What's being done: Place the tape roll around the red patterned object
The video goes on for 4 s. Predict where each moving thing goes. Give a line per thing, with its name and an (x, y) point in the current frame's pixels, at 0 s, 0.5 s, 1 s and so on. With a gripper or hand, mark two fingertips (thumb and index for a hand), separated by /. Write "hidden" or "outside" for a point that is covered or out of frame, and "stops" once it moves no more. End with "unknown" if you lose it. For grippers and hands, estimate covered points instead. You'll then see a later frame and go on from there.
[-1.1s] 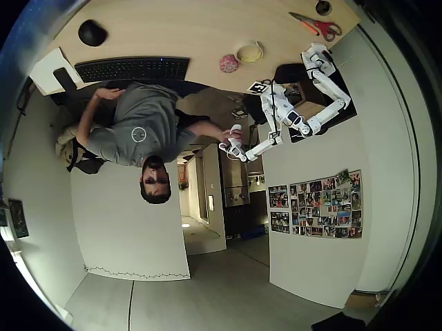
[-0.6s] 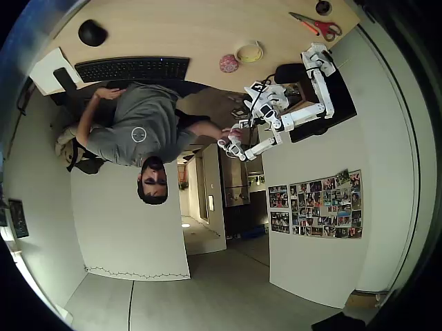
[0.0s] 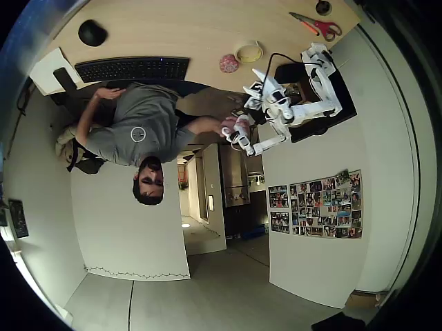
masking tape roll: (249, 52) (249, 52) (249, 52) (249, 54) (249, 57) (249, 61) (241, 62) (233, 63) (229, 63)
white robot gripper: (243, 87)/(253, 69) (257, 67)/(270, 51) (255, 57)/(266, 45) (255, 51)/(262, 44) (257, 54)/(262, 47) (258, 57)/(261, 51) (248, 60)/(251, 55) (238, 64)/(240, 58) (231, 66)/(234, 61)
hand on the left: (119, 88)/(126, 90) (119, 88)/(126, 90) (119, 88)/(126, 90) (119, 88)/(126, 90) (119, 88)/(125, 90) (119, 88)/(125, 90) (123, 89)/(131, 90) (127, 90)/(137, 90) (129, 90)/(140, 90)
hand on the right: (225, 136)/(233, 124) (232, 120)/(237, 110) (229, 115)/(235, 105) (228, 117)/(234, 107) (229, 123)/(235, 112) (231, 128)/(235, 117) (224, 131)/(230, 120) (217, 134)/(224, 124) (213, 135)/(220, 126)

